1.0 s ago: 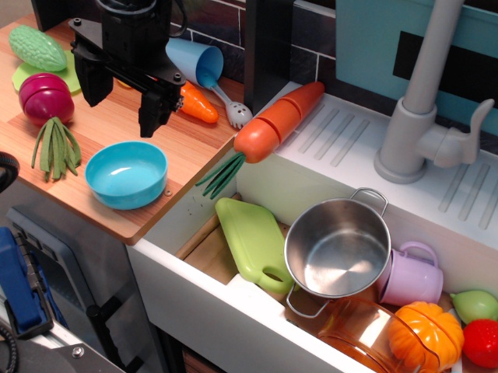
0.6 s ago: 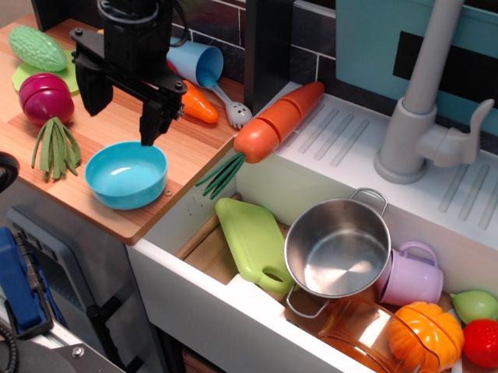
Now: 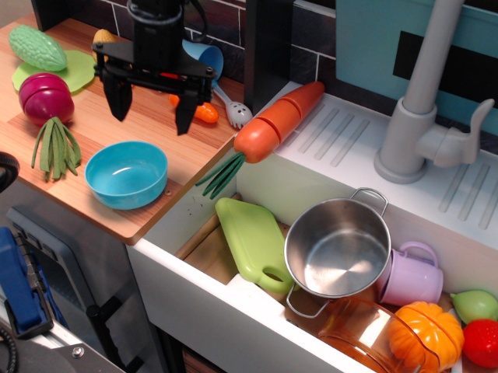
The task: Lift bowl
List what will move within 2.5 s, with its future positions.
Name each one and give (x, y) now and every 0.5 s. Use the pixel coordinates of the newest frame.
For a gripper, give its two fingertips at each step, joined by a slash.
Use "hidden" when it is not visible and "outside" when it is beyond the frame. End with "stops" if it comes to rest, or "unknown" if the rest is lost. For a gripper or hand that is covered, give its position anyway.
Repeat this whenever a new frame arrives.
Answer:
blue bowl: (126, 175) (126, 175) (126, 175) (129, 174) (132, 169) (111, 119)
black robot gripper: (121, 120)/(181, 134) (130, 139)/(190, 149) (132, 159)/(191, 161) (137, 179)/(181, 178) (158, 176)/(177, 183) (140, 127)/(158, 139)

